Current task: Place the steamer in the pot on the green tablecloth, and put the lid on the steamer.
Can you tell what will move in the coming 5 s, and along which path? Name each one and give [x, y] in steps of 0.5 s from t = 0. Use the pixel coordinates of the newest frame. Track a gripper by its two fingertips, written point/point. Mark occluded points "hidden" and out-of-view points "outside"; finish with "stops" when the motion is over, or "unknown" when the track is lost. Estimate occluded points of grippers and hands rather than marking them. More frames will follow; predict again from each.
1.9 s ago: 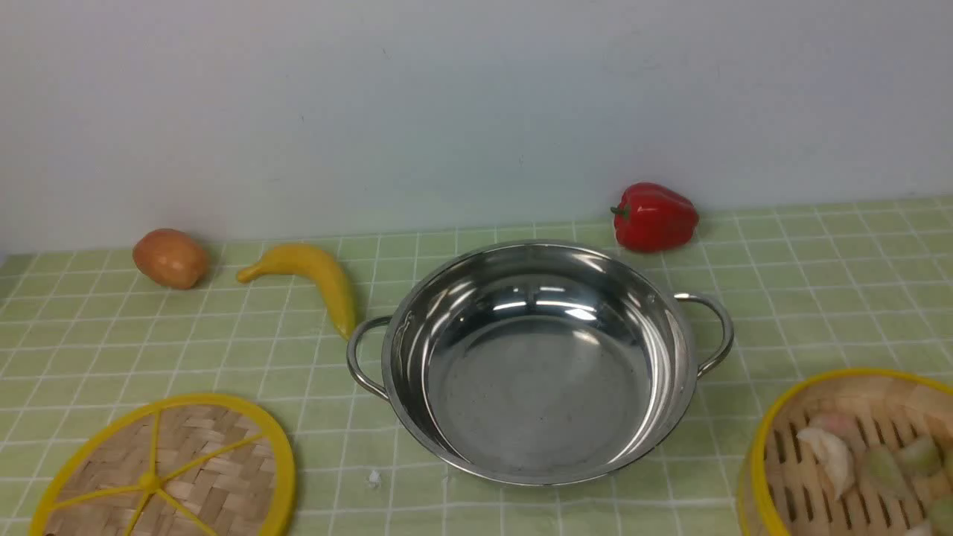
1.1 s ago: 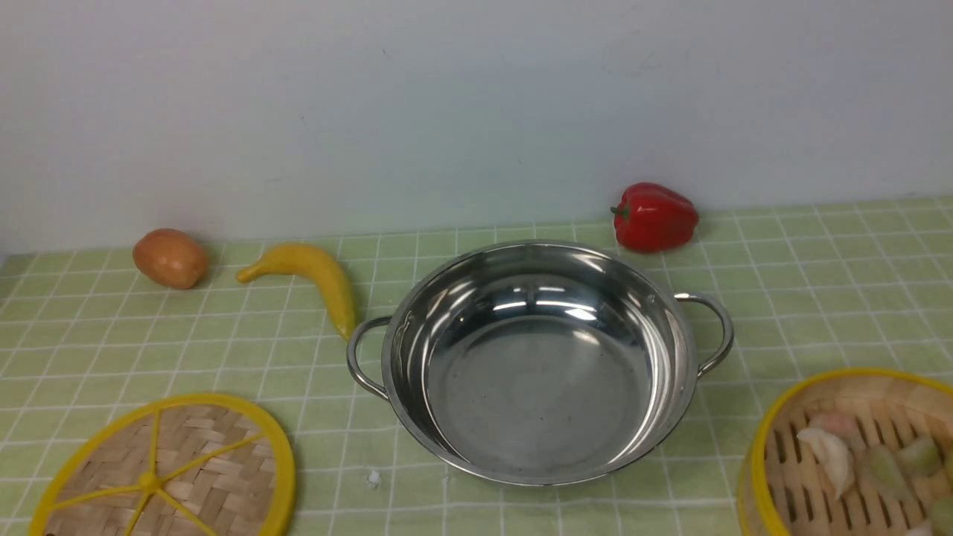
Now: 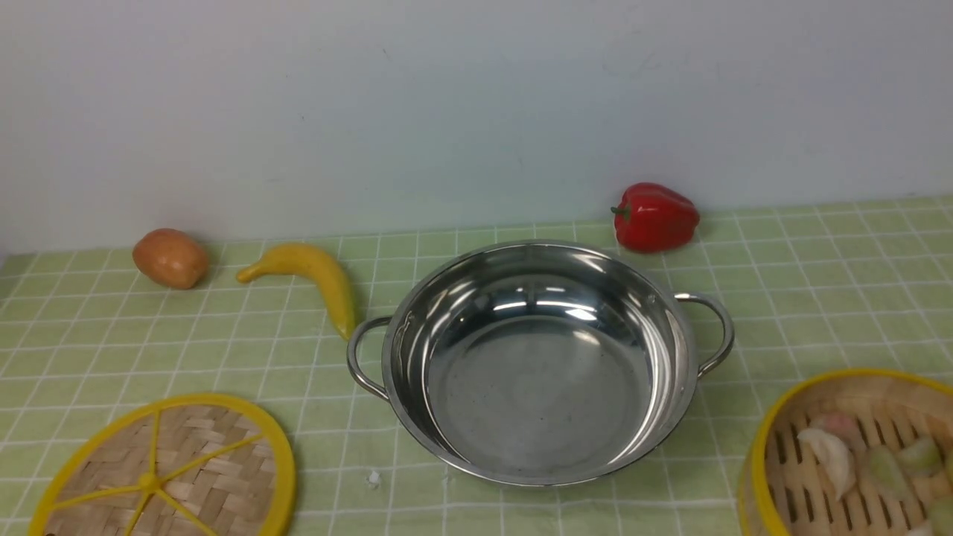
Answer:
bamboo steamer with dumplings: [879, 485] [879, 485] [879, 485] [879, 485] [879, 485] [858, 435] [808, 308] [640, 269] [549, 335] [545, 345] [540, 354]
robot's right gripper: outside [908, 518]/[936, 495] [827, 514]/[851, 494] outside/[833, 529] outside outside [827, 397]/[836, 390] [608, 363]/[610, 354] [548, 421]/[549, 412] [542, 434]/[543, 424] [549, 454]/[555, 408]

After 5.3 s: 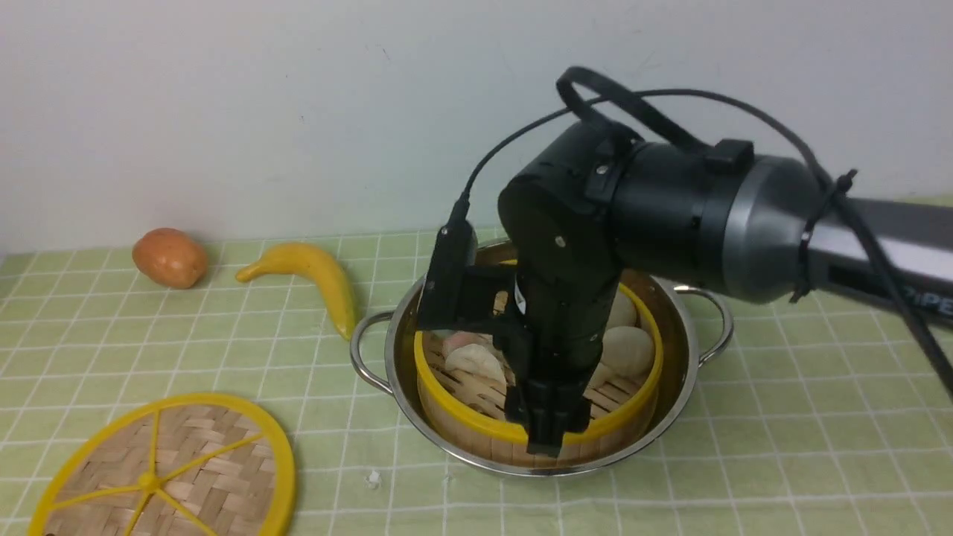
robot's left gripper: outside outside outside outside outside outside outside outside outside/[38, 476] outside outside
robot's right gripper: [541, 429]/[553, 369] [547, 199]/[548, 198] [566, 102]/[567, 101] [849, 244]/[854, 242] outside outside outside stops

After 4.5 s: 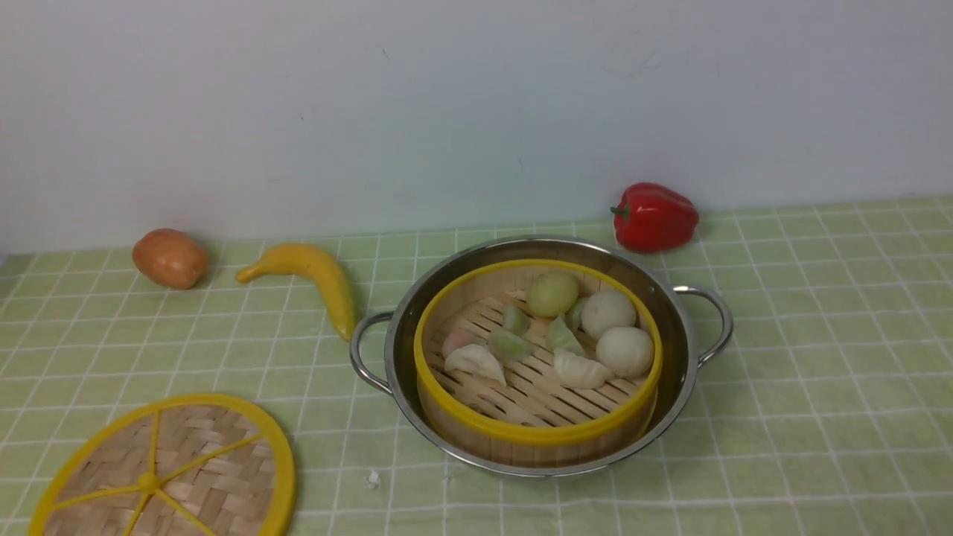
yellow-rimmed woven lid: [161, 493] [161, 493] [161, 493] [161, 493] [161, 493] [156, 493] [151, 494] [147, 415] [247, 269] [499, 241] [517, 289]
robot's left gripper: outside outside [12, 459]/[56, 459] [86, 501]/[124, 497] [115, 447]/[149, 443] [115, 479]/[147, 474] [128, 482]/[144, 481] [133, 429]/[148, 430] [205, 254]/[218, 261] [459, 212]/[468, 222] [466, 271]/[475, 281]

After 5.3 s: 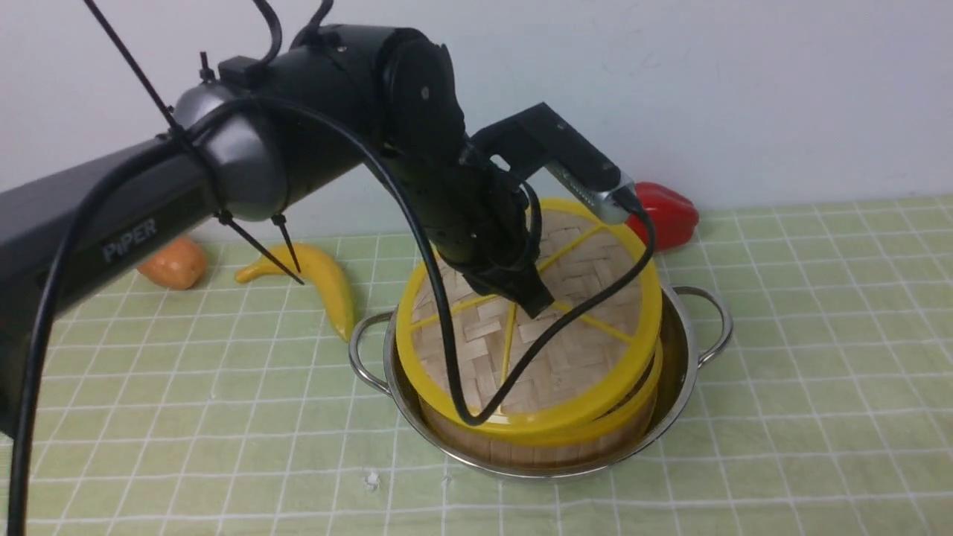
yellow-rimmed woven lid: [529, 317] [535, 317] [543, 319] [545, 310] [537, 324] [534, 339] [543, 334] [538, 339] [538, 345] stops
robot's left gripper: [514, 279]/[522, 289] [529, 273]/[537, 283] [541, 277]/[549, 287] [538, 270]/[546, 280] [519, 257]/[528, 266] [528, 298]/[536, 307] [541, 286]/[549, 295] [540, 287]/[548, 296] [534, 297]/[542, 306] [540, 298]/[547, 307] [525, 205]/[567, 245]

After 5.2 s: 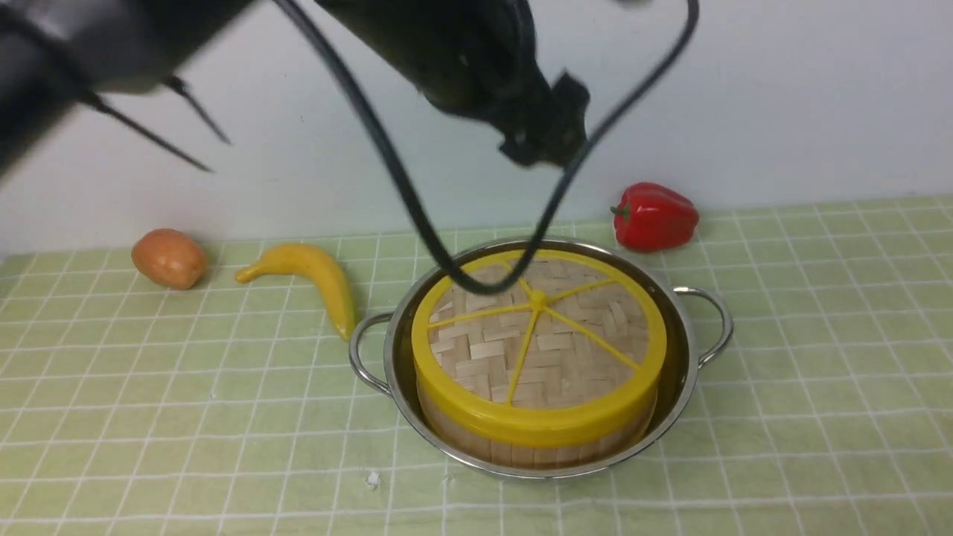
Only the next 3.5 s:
robot's left gripper: [501, 101]/[570, 152] outside/[541, 16] [309, 167]/[338, 188] [14, 463]/[50, 465] [11, 533]/[53, 534] outside stops

